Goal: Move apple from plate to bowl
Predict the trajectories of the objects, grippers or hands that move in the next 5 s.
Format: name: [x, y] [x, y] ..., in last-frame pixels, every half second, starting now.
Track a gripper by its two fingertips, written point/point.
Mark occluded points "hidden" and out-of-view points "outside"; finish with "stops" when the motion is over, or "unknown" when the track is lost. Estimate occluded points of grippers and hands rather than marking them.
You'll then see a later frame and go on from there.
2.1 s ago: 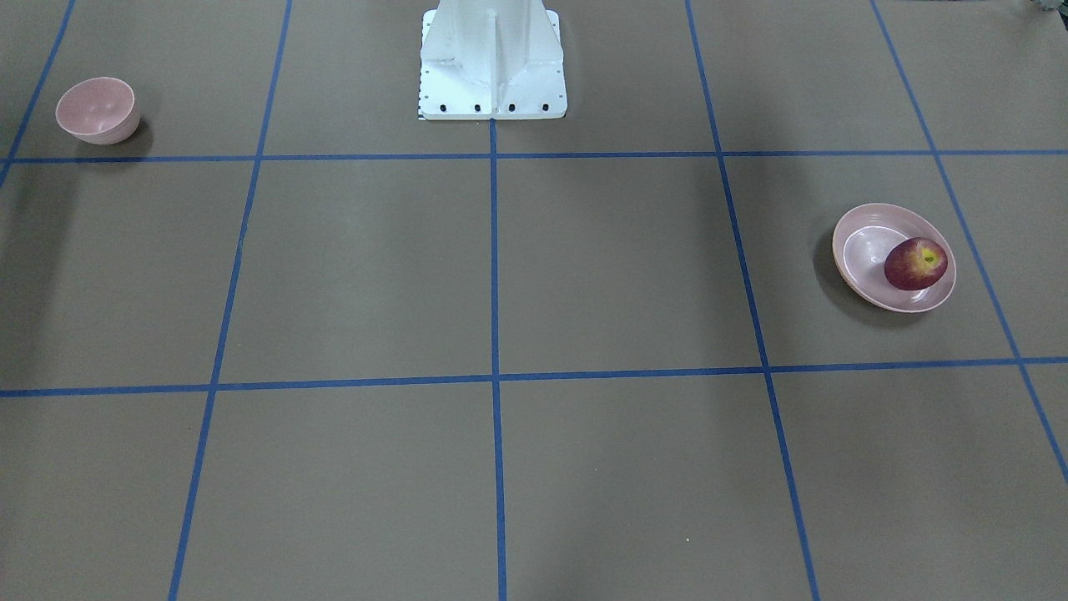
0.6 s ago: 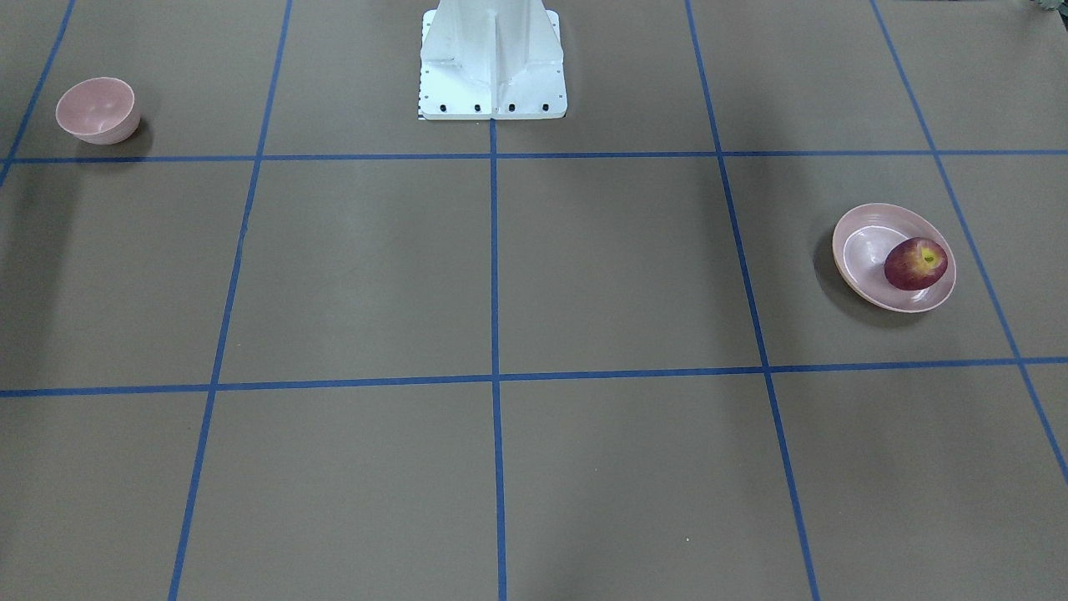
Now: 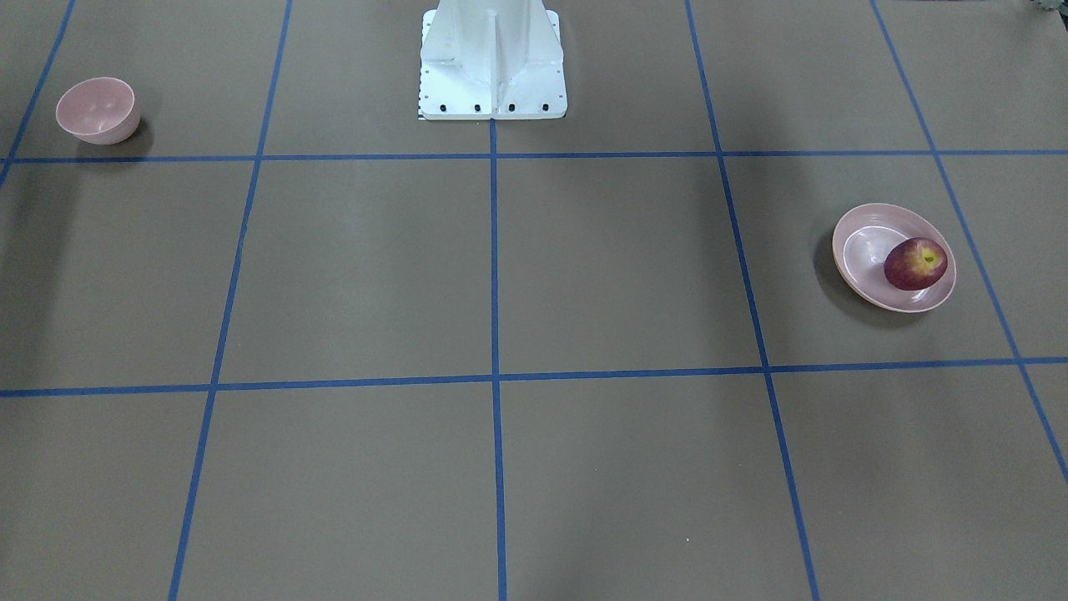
robot's right gripper: outside outside outside outside outside [17, 101]/outside [55, 94]/[15, 124] [67, 103]/[27, 132] [70, 106]/[30, 134] [80, 107]/[42, 136] [85, 114]/[63, 133]

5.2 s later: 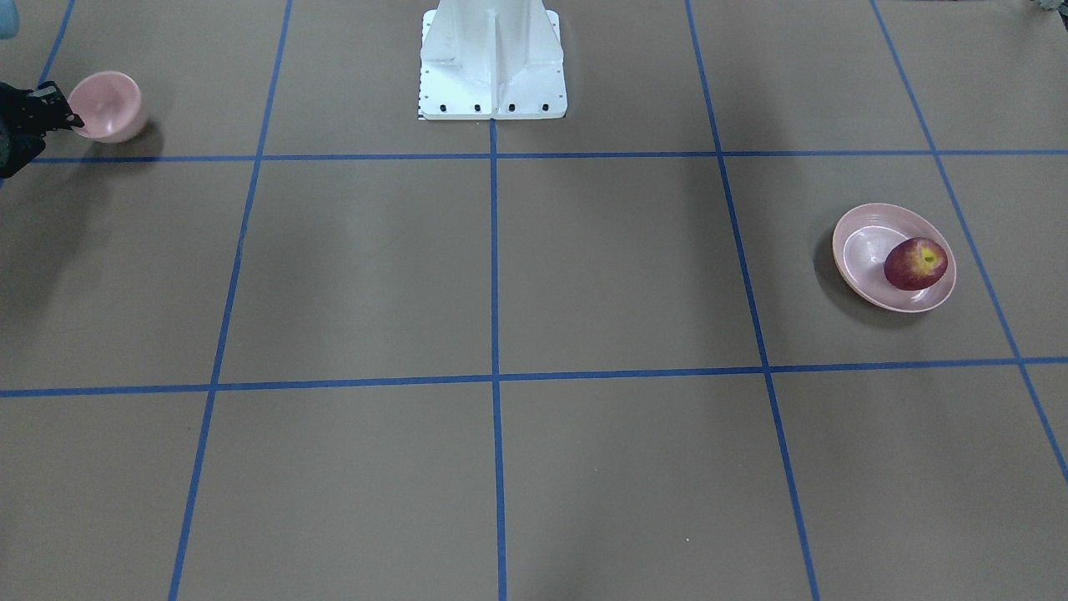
small pink bowl: [107, 107] [109, 108] [123, 173] [156, 236] [231, 279] [341, 296] [450, 313] [490, 319] stops
robot's left gripper: outside outside outside outside outside outside outside outside outside outside outside/[1032, 211]
robot's right gripper: [81, 121]/[74, 127] [82, 120]/[80, 121] [87, 173]/[86, 174] [117, 246]/[115, 247] [236, 311]/[233, 311] [385, 338]/[382, 338] [443, 325]/[440, 325] [455, 314]/[453, 314] [473, 317]/[447, 321] [462, 340]/[398, 345] [412, 359]/[342, 358]

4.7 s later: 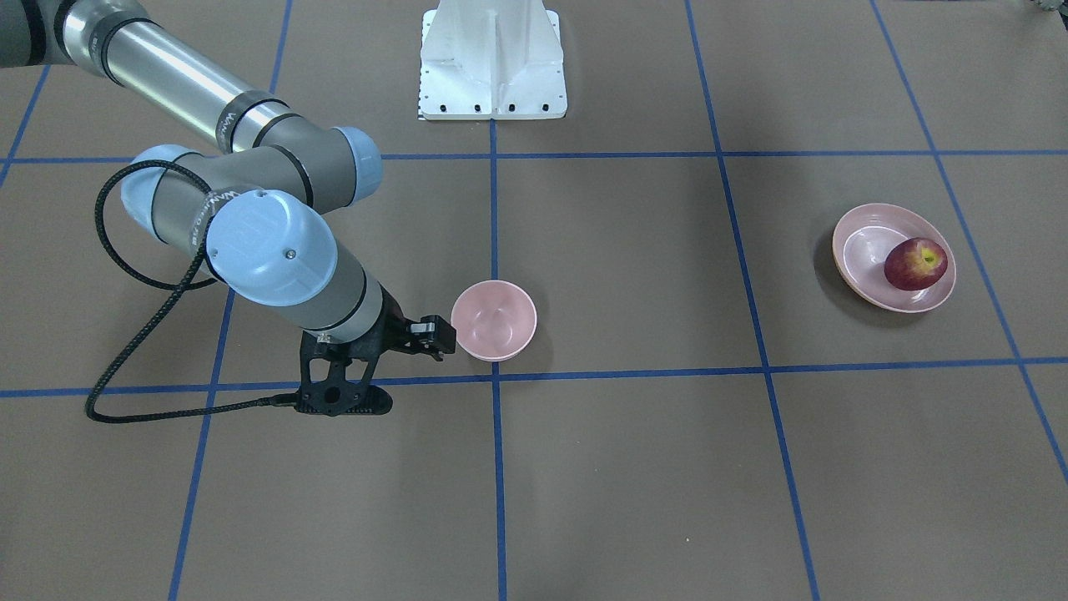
red apple: [916, 264] [916, 264] [916, 264] [916, 264] [916, 264] [916, 264] [916, 259] [916, 235] [823, 238] [709, 248] [604, 272]
robot's left gripper: outside [1049, 217]/[994, 225] [985, 247]/[931, 255] [968, 259]/[915, 266] [955, 259]/[903, 266] [945, 269]/[893, 275] [938, 275]/[889, 281] [936, 249]/[893, 253] [898, 231]/[849, 239] [738, 254]/[688, 268] [597, 295]/[544, 312]
robot's right gripper: [440, 352]/[373, 353] [398, 359]/[328, 358] [389, 358]/[319, 357] [387, 358]/[317, 357] [383, 359]/[313, 358] [382, 360]/[312, 358] [381, 360]/[311, 358] [377, 354]/[308, 353] [368, 349]/[300, 348] [329, 341]/[260, 342] [255, 353]/[183, 357]

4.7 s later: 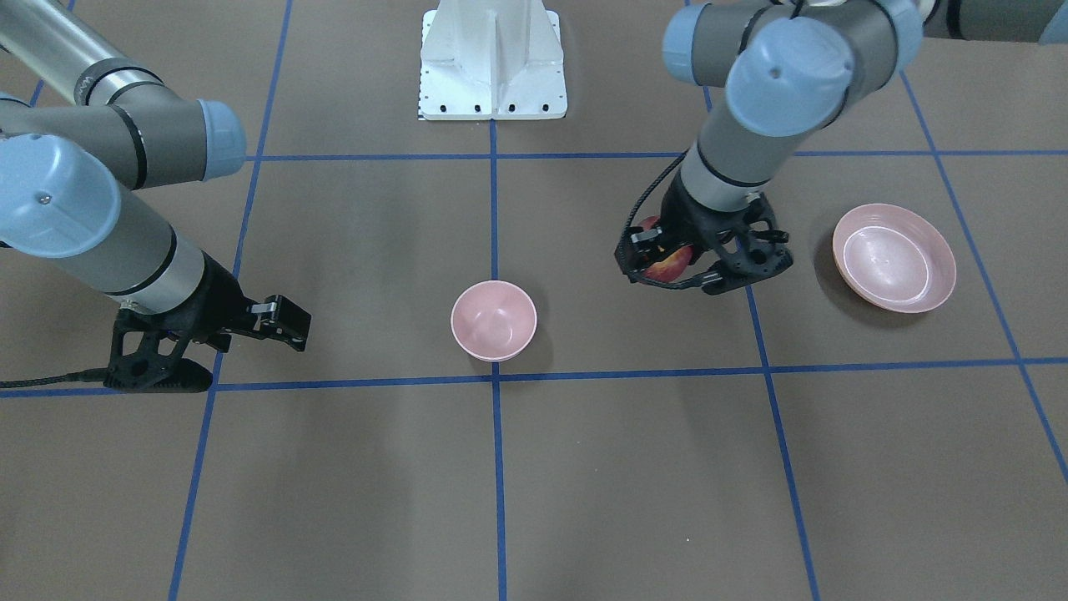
red apple: [664, 252] [566, 284] [499, 309] [493, 319] [486, 330] [487, 331] [492, 326] stops
robot's left gripper: [675, 265]/[624, 280] [561, 308]/[508, 325] [527, 312]/[477, 326] [521, 320]/[473, 333] [521, 324]/[471, 336] [535, 317]/[473, 330] [691, 309]/[620, 309] [920, 311]/[843, 308] outside outside outside
robot's right gripper: [300, 344]/[230, 346] [235, 357]/[163, 361] [222, 361]/[150, 365] [221, 362]/[148, 366] [222, 362]/[149, 366] [212, 363]/[139, 366] [149, 367]/[73, 371] [18, 373]/outside outside outside outside

